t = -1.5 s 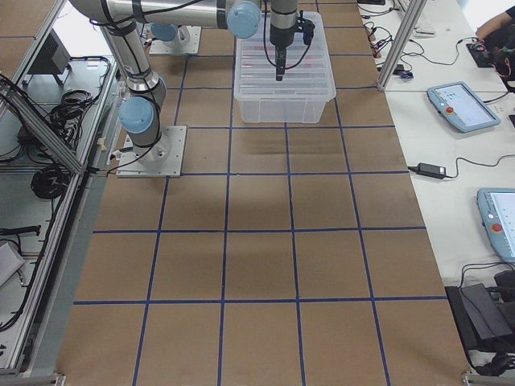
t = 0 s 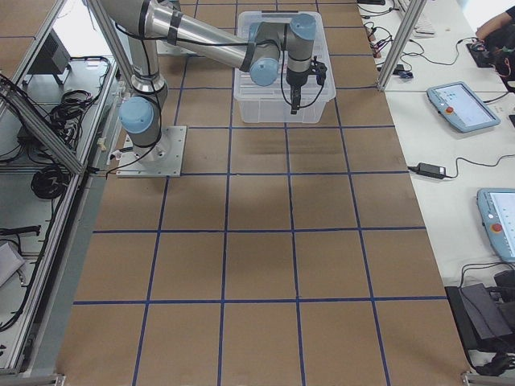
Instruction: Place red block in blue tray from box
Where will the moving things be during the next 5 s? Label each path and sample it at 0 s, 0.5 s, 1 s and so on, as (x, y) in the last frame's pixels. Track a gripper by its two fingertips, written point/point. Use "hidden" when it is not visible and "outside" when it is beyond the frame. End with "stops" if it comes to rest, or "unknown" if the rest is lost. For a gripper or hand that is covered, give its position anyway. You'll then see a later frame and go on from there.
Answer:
clear plastic box lid: (284, 54) (284, 61) (285, 68) (285, 74) (285, 77) (285, 78) (284, 81) stops
robot's left gripper: outside outside outside outside outside/(272, 0) (274, 1)/(275, 11) (275, 8)/(276, 18) (276, 17)/(277, 26) (272, 23)/(274, 32) (267, 32)/(270, 41) (264, 35)/(269, 45)
robot's right gripper: (293, 97)/(294, 113) (295, 103)/(294, 120) (297, 111)/(297, 128) (298, 122)/(299, 140) (297, 126)/(300, 145) (297, 127)/(300, 146) (297, 129)/(300, 148) (296, 134)/(300, 153) (297, 131)/(300, 149) (292, 113)/(294, 133) (286, 88)/(287, 107)

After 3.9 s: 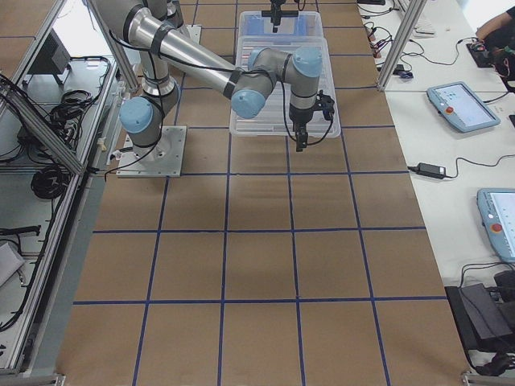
robot's left gripper: (272, 21)/(274, 30) (268, 30)/(271, 39) (265, 34)/(269, 44) (264, 39)/(269, 49) (267, 44)/(270, 54) (266, 47)/(269, 56) (266, 49)/(268, 56) (268, 50)/(268, 53) (272, 35)/(273, 39) (281, 3)/(282, 7) outside
robot's right gripper: (296, 132)/(300, 151) (294, 119)/(297, 139) (287, 92)/(287, 111) (282, 81)/(283, 100) (281, 81)/(283, 100) (281, 82)/(282, 101) (280, 82)/(281, 101) (279, 81)/(279, 101) (279, 82)/(278, 101) (278, 83)/(278, 102) (281, 93)/(282, 112)

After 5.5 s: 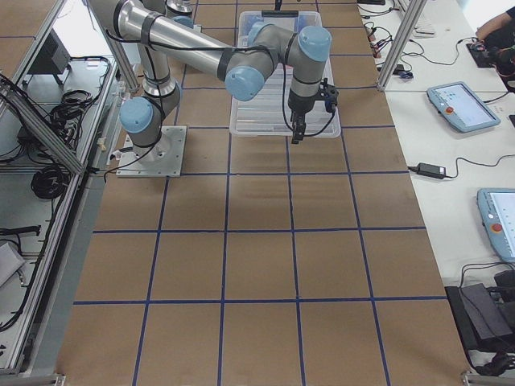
clear plastic box lid: (284, 84) (284, 84) (284, 84) (284, 83) (284, 82) (284, 72) (284, 63) (284, 58) stops
robot's left gripper: (275, 13)/(275, 15) (270, 22)/(270, 24) (275, 11)/(274, 16) outside outside stops
robot's right gripper: (294, 122)/(295, 143) (287, 136)/(288, 157) (283, 140)/(283, 161) (282, 142)/(283, 162) (283, 137)/(284, 156) (286, 126)/(286, 144) (287, 113)/(286, 130) (286, 106)/(286, 123) (286, 104)/(286, 120) (286, 101)/(286, 117) (289, 91)/(289, 107)

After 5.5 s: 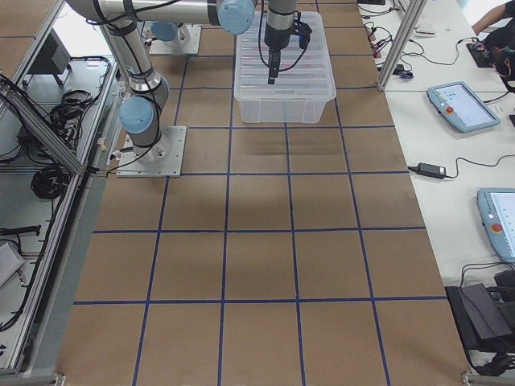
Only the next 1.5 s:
robot's right gripper: (271, 67)/(271, 83) (269, 59)/(267, 75) stops

